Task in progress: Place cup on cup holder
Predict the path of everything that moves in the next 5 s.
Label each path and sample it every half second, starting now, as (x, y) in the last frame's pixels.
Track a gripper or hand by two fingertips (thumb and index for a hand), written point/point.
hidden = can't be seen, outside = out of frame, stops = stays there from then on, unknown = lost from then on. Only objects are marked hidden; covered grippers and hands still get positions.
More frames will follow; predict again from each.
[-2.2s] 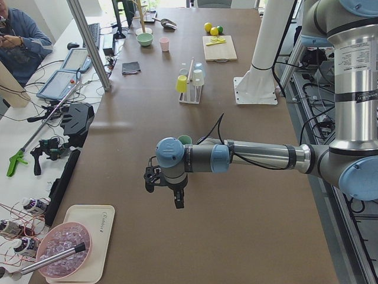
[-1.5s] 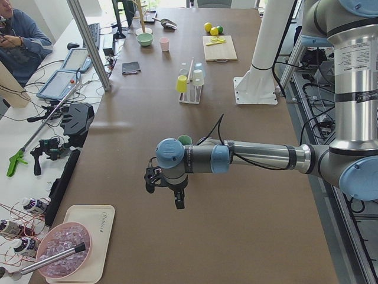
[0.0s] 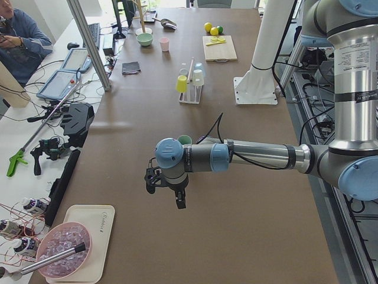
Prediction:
robot's left gripper: (183, 204)/(181, 183) (182, 204)/(181, 183) (182, 202)/(180, 181) (179, 195)/(178, 174) (170, 181)/(171, 162) (156, 151)/(161, 137) (168, 141)/(175, 130) (170, 143)/(178, 133) (168, 145)/(178, 135) (169, 145)/(179, 135) (171, 145)/(181, 135)
robot's right gripper: (192, 6)/(193, 0) (192, 6)/(193, 0) (191, 6)/(193, 0) (190, 6)/outside (181, 6)/outside (169, 15)/(170, 9) (157, 25)/(157, 19) (154, 37)/(153, 31) (155, 42)/(152, 36) (153, 45)/(150, 40) (156, 50)/(152, 44)

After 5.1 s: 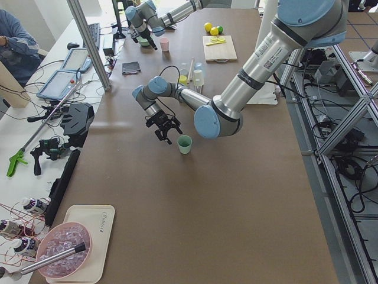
robot's left gripper: (172, 144)/(182, 135) (173, 145)/(184, 136) (177, 148)/(188, 139) (180, 150)/(191, 141) (181, 152)/(192, 143) (180, 152)/(191, 144) (179, 152)/(191, 144) (181, 151)/(193, 143) (183, 153)/(195, 144) (184, 154)/(195, 146) (185, 154)/(195, 147)
robot's right gripper: (157, 50)/(153, 44) (159, 50)/(154, 45) (162, 52)/(157, 47) (164, 51)/(158, 46) (166, 52)/(160, 47) (166, 53)/(160, 48) (167, 52)/(161, 47) (168, 51)/(161, 46) stops

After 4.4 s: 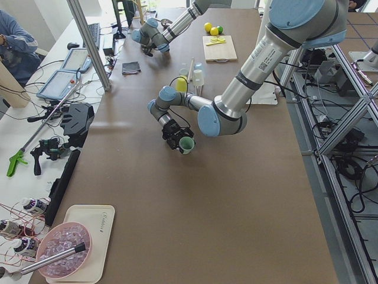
green cup: (186, 145) (186, 145) (186, 145) (178, 142) (171, 135) (176, 113) (183, 96) (192, 85) (201, 74) (203, 72) (204, 71)
pink cup: hidden hidden hidden hidden hidden hidden (148, 27) (151, 33) (154, 38) (156, 41) (159, 44)
hand on the right: outside outside outside outside outside outside (2, 30)/(0, 33) (3, 21)/(1, 20) (5, 11)/(1, 7) (6, 21)/(2, 20) (6, 31)/(3, 32)
robot's left gripper: (184, 153)/(195, 145) (185, 154)/(195, 147) (186, 154)/(195, 148) (177, 154)/(186, 148) (167, 144)/(175, 139) (176, 127)/(184, 121) (180, 101)/(187, 95) (184, 87)/(192, 81) (195, 81)/(203, 77) (201, 77)/(208, 73) (200, 75)/(206, 70)
robot's right gripper: (169, 50)/(162, 46) (170, 50)/(163, 46) (170, 50)/(163, 46) (167, 46)/(162, 43) (156, 37)/(151, 34) (150, 29)/(145, 26) (151, 32)/(146, 28) (154, 41)/(149, 37) (154, 43)/(149, 40) (155, 46)/(149, 43) (157, 46)/(151, 44)

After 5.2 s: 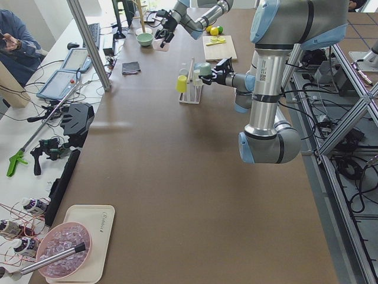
green cup: (205, 70) (201, 72) (199, 74) (197, 74) (197, 75) (197, 77) (198, 80) (198, 84) (199, 86) hidden hidden
pink cup: (161, 45) (170, 49) (174, 51) (174, 51) (177, 53) (180, 54) (181, 56) (182, 58) (183, 60) stops
hand on the right: (6, 35)/(3, 38) (4, 36)/(1, 40) (2, 38)/(0, 42) (1, 40)/(0, 44) stops
robot's left gripper: (199, 77)/(205, 72) (194, 80)/(200, 75) (192, 81)/(197, 75) (191, 81)/(196, 76) (191, 82)/(196, 76) (191, 83)/(196, 77) (191, 85)/(198, 76) (192, 83)/(199, 73) (198, 84)/(206, 75) (197, 86)/(207, 78) (180, 101)/(190, 93)
robot's right gripper: (160, 48)/(154, 47) (172, 51)/(165, 51) (173, 51)/(166, 51) (174, 51)/(166, 52) (182, 53)/(173, 55) (182, 56)/(173, 57) (180, 60)/(172, 61) (183, 61)/(174, 63) (186, 61)/(177, 63) stops

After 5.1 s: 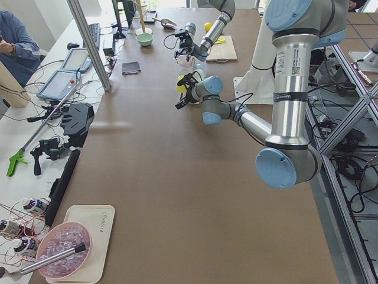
robot's left gripper: (176, 106)/(187, 97) (167, 143)/(172, 128) (182, 192)/(182, 172) (195, 209)/(194, 187) (194, 210)/(193, 188) (194, 213)/(193, 191) (194, 214)/(193, 191) (194, 216)/(192, 193) (192, 214)/(190, 191) stops
robot's right gripper: (186, 62)/(177, 63) (186, 62)/(178, 63) (187, 59)/(176, 62) (185, 56)/(173, 58) (169, 48)/(157, 48) (153, 45)/(146, 42) (158, 45)/(154, 41) (167, 41)/(166, 34) (172, 29)/(174, 21) (179, 16)/(181, 9) (187, 8)/(188, 2)

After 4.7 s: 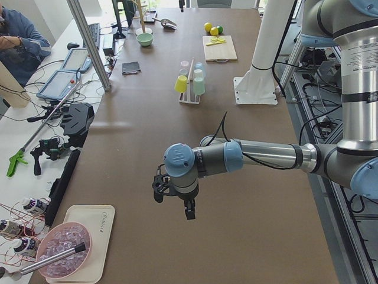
robot's right gripper: (182, 12)/(183, 6) (190, 6)/(190, 1) (192, 5)/outside (191, 5)/(192, 0) stops

